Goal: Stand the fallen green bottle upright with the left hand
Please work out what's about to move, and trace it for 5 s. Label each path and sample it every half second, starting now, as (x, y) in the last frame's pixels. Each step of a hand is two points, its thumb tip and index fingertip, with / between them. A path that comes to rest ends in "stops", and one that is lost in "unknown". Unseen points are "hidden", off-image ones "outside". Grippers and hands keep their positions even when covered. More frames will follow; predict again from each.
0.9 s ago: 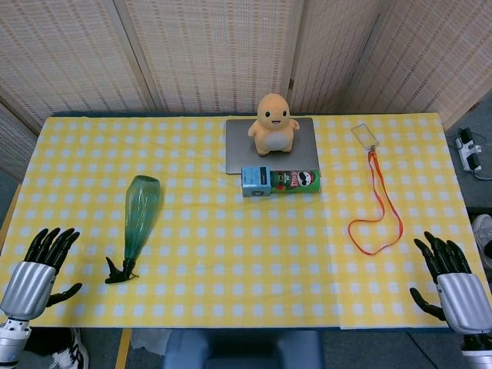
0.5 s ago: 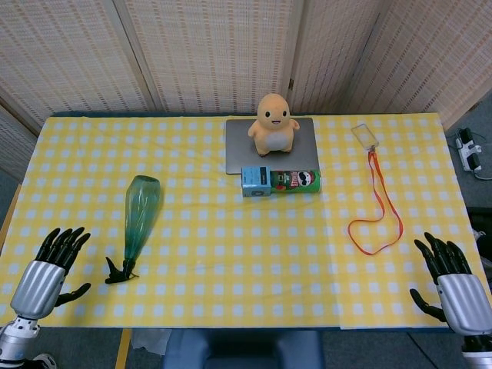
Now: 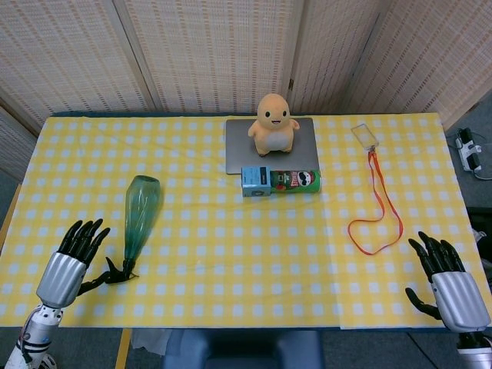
green spray bottle: (138, 221) (138, 221) (138, 221) (138, 221) (139, 221) (149, 221) (157, 215) (158, 208) stops
left hand: (108, 273)/(109, 228) (121, 258)/(120, 218) (114, 252)/(112, 208) (110, 248)/(106, 203) (125, 252)/(125, 208) (151, 254)/(151, 209) (171, 242)/(171, 198) (188, 228)/(190, 186) (173, 233)/(183, 196) (178, 248)/(189, 219) (179, 240)/(189, 213)
right hand: (407, 288)/(409, 239) (407, 285)/(410, 236) (405, 286)/(407, 236) (403, 287)/(404, 238) (404, 287)/(405, 238) (409, 290)/(413, 240) (415, 294)/(419, 244) (415, 293)/(419, 243) (412, 296)/(416, 245) stops

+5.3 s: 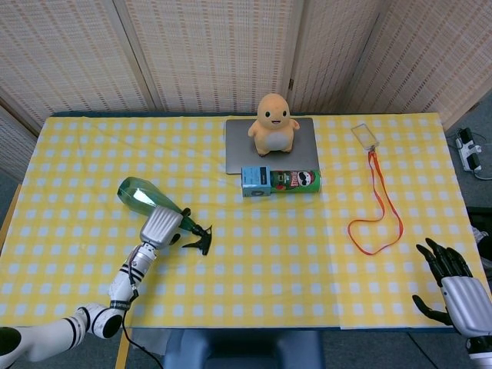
green spray bottle: (158, 208) (158, 206) (165, 196) (151, 192) (136, 211) (134, 228) (135, 230) (136, 228) (135, 229) stops
left hand: (179, 235)/(189, 210) (183, 230)/(191, 208) (184, 218)/(188, 200) (157, 219)/(162, 192) (134, 225)/(137, 199) (129, 225)/(127, 205) (129, 224)/(127, 204) (129, 223)/(127, 204) (126, 230)/(123, 198) (123, 239)/(118, 190) (91, 250)/(83, 194)
right hand: (414, 295)/(417, 244) (421, 297)/(424, 246) (417, 298)/(421, 248) (408, 303)/(409, 252) (404, 304)/(403, 254) stops

